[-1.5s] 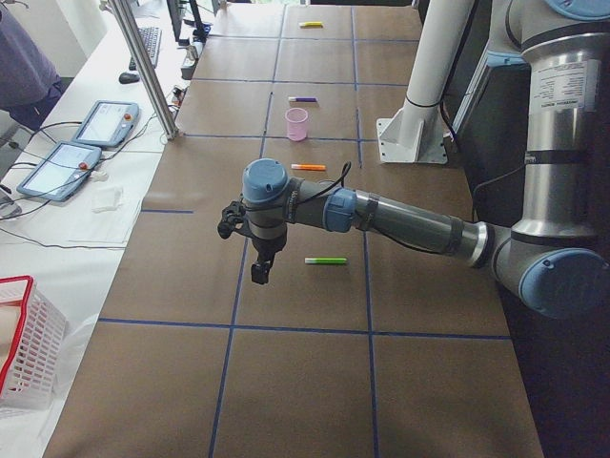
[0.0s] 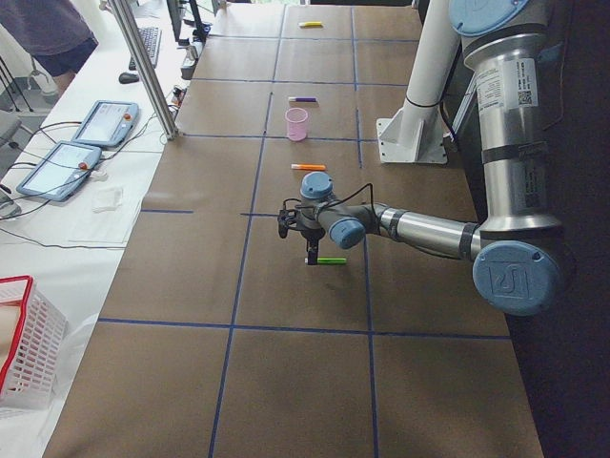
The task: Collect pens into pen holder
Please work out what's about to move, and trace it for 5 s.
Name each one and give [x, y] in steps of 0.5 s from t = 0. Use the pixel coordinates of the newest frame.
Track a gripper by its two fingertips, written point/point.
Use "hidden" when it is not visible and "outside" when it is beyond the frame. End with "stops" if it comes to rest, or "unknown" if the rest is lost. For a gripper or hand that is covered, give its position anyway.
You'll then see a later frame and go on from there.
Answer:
green pen: [326, 260] [326, 260] [325, 259] [325, 259] [311, 225] [298, 191] [280, 133] [283, 102] [285, 103] [294, 111] [295, 117]
robot's left gripper: [311, 263]/[311, 240] [317, 275]/[318, 252] [317, 272]/[318, 255] [316, 261]/[316, 257] [310, 247]/[311, 243] [287, 190]/[288, 186] [271, 131]/[272, 128] [273, 98]/[274, 94] [275, 99]/[276, 96] [285, 106]/[286, 103] [286, 109]/[290, 98]

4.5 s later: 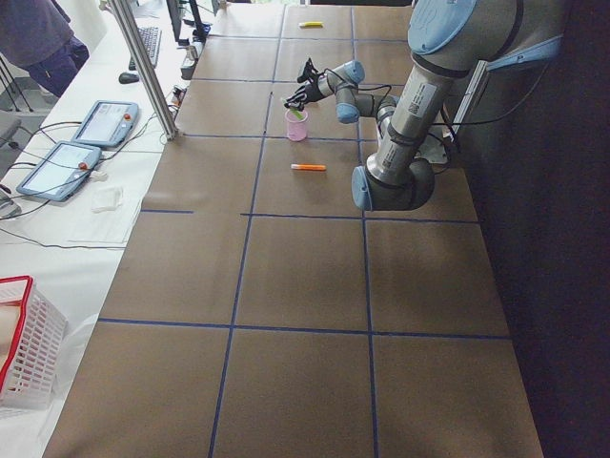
robot's left gripper: [286, 106]/[286, 103] [287, 108]/[290, 97] [289, 104]/[296, 88] [298, 130]/[304, 114] [302, 148]/[310, 133] stops
robot's right gripper: outside outside outside outside outside [313, 16]/[311, 8] [310, 23]/[308, 15] [311, 25]/[309, 18] [312, 25]/[310, 20] stops

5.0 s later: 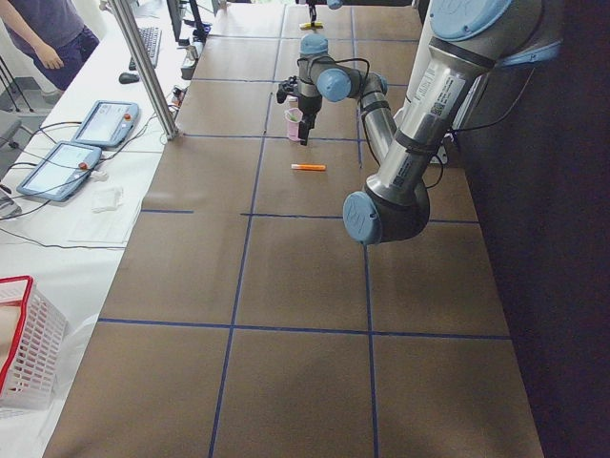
yellow pen: [311, 25] [296, 18] [282, 11] [268, 12] [258, 32] [269, 62] hidden hidden hidden hidden hidden
robot's left gripper: [304, 145]/[311, 130] [304, 145]/[311, 130] [304, 146]/[311, 130] [301, 150]/[308, 134] [296, 160]/[305, 144] stops
robot's right gripper: [312, 24]/[312, 22] [302, 19]/[302, 17] [282, 7]/[281, 5] [269, 11]/[268, 9] [260, 34]/[260, 33] [268, 65]/[267, 64] [285, 92]/[285, 90] [289, 104]/[289, 102] [291, 109]/[291, 105] [290, 106]/[289, 95] [280, 75]/[280, 64]

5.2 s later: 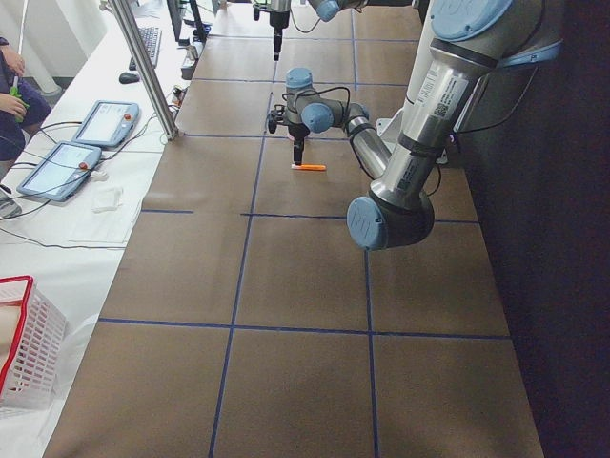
orange pen: [308, 167] [308, 167] [308, 167] [308, 167] [307, 165] [303, 160] [293, 143] [281, 119] [282, 110] [290, 108] [296, 109]
robot's left gripper: [299, 165]/[301, 148] [301, 171]/[301, 155] [301, 174]/[301, 160] [302, 173]/[302, 163] [304, 172]/[304, 165] [303, 167]/[303, 164] [287, 146]/[286, 143] [272, 124]/[271, 120] [281, 108]/[281, 104] [293, 109]/[292, 106] [290, 109]/[289, 105]
robot's right gripper: [276, 60]/[276, 50] [276, 38]/[273, 28] stops

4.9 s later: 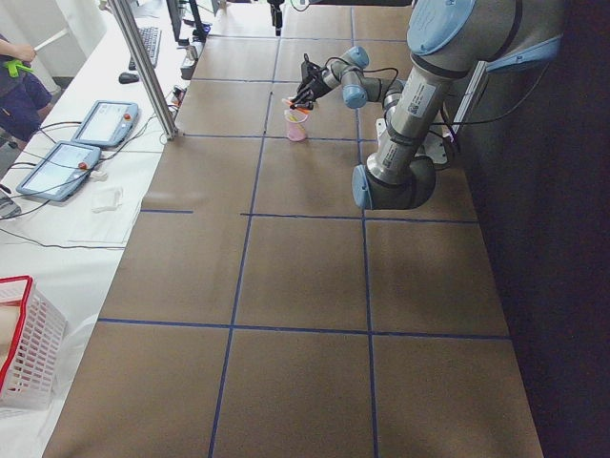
orange pen: [295, 107] [296, 113] [296, 120] stops
robot's left gripper: [291, 109]/[291, 105] [286, 111]/[286, 108] [286, 114]/[286, 110] [291, 115]/[289, 100] [298, 112]/[298, 95] [296, 136]/[300, 120] [292, 145]/[298, 129] stops
robot's right gripper: [278, 35]/[275, 26] [278, 35]/[275, 26] [278, 35]/[275, 25] [278, 35]/[275, 26] [278, 40]/[276, 31] [279, 60]/[281, 50] [285, 87]/[287, 76] [292, 99]/[292, 90] [295, 101]/[295, 94] [296, 101]/[296, 97] [291, 96]/[291, 94]

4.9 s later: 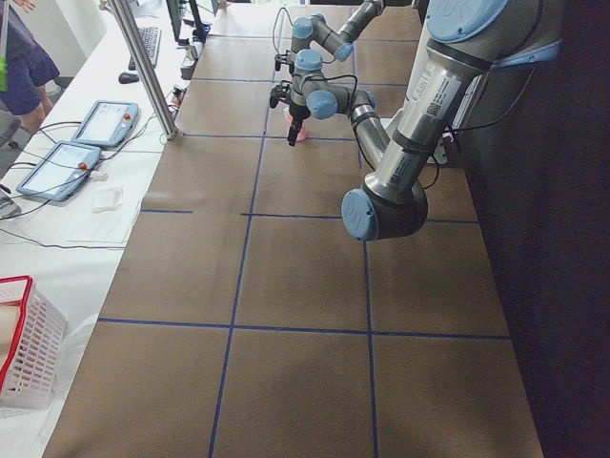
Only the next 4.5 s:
robot's left gripper: [292, 146]/[299, 129] [292, 146]/[299, 130] [292, 148]/[299, 131] [292, 148]/[299, 131] [292, 147]/[299, 131] [292, 147]/[299, 131] [292, 147]/[299, 131] [293, 148]/[300, 131] [293, 150]/[299, 134] [283, 161]/[290, 145]
robot's right gripper: [294, 98]/[294, 96] [279, 84]/[279, 82] [273, 79]/[273, 77] [279, 83]/[280, 82] [284, 93]/[285, 91] [284, 97]/[285, 94] [285, 101]/[288, 93] [278, 96]/[284, 86] [278, 80]/[282, 68] [281, 58]/[280, 46]

